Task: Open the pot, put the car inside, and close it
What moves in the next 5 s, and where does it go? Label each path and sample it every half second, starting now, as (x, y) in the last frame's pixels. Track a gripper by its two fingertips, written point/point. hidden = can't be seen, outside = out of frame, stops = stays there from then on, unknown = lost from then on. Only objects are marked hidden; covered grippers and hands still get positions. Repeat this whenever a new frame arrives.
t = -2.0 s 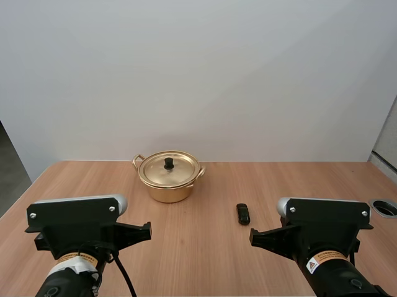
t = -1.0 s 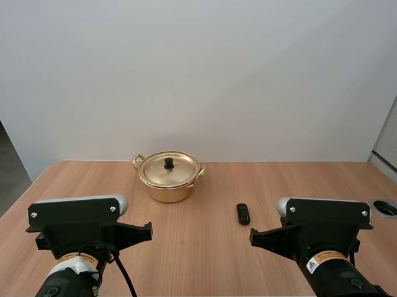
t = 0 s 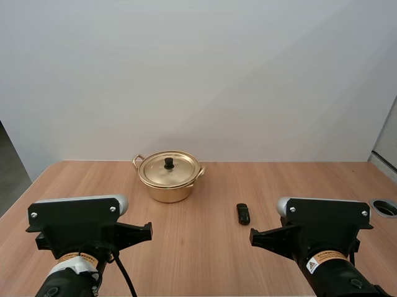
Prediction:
gold pot lid with black knob: (169, 169) (169, 169) (169, 169) (169, 169) (169, 169) (169, 169) (169, 169) (169, 169) (169, 153) (172, 113) (171, 89)
robot's left gripper: (111, 209)/(111, 209) (112, 209)/(112, 209) (76, 127)/(76, 127) (97, 104)/(97, 104) (136, 85)/(144, 89) (143, 114)/(167, 121) (157, 156)/(177, 159) (163, 154)/(182, 162) (168, 155)/(175, 159) (168, 95)/(177, 98) (165, 77)/(176, 80)
robot's right gripper: (288, 218)/(288, 218) (288, 218)/(288, 218) (321, 165)/(321, 165) (319, 140)/(319, 140) (271, 191)/(271, 191) (253, 175)/(253, 175) (253, 174)/(253, 174) (253, 174)/(253, 174) (253, 174)/(253, 174) (232, 197)/(256, 193) (231, 204)/(254, 202)

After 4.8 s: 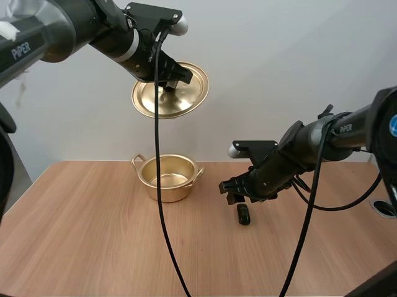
gold pot lid with black knob: (171, 90) (172, 86) (164, 77) (153, 67) (154, 75) (159, 122) (162, 164) (167, 168) stops
black toy car: (243, 214) (243, 214) (217, 195) (183, 170) (173, 181) (174, 183) (174, 183) hidden hidden hidden hidden
robot's left gripper: (165, 79)/(176, 83) (167, 75)/(177, 79) (165, 64)/(176, 68) (141, 55)/(153, 55) (144, 55)/(156, 56) (161, 117)/(171, 119) (163, 158)/(170, 161) (164, 155)/(181, 161) (172, 130)/(196, 135) (148, 170)/(178, 173) (128, 202)/(162, 207)
robot's right gripper: (230, 201)/(252, 199) (234, 209)/(257, 206) (234, 188)/(245, 186) (181, 151)/(193, 147) (173, 170)/(180, 166) (241, 128)/(241, 128) (293, 93)/(293, 93) (286, 96)/(286, 96) (283, 126)/(283, 126) (263, 134)/(263, 134) (256, 152)/(256, 152)

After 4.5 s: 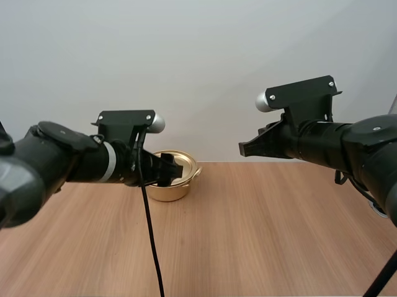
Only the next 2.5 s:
robot's left gripper: (148, 170)/(178, 173) (128, 202)/(162, 207) (101, 205)/(140, 208) (118, 213)/(119, 213) stops
robot's right gripper: (263, 134)/(263, 134) (256, 152)/(256, 152) (264, 216)/(264, 216) (277, 204)/(277, 204) (283, 217)/(283, 217) (292, 219)/(292, 219)

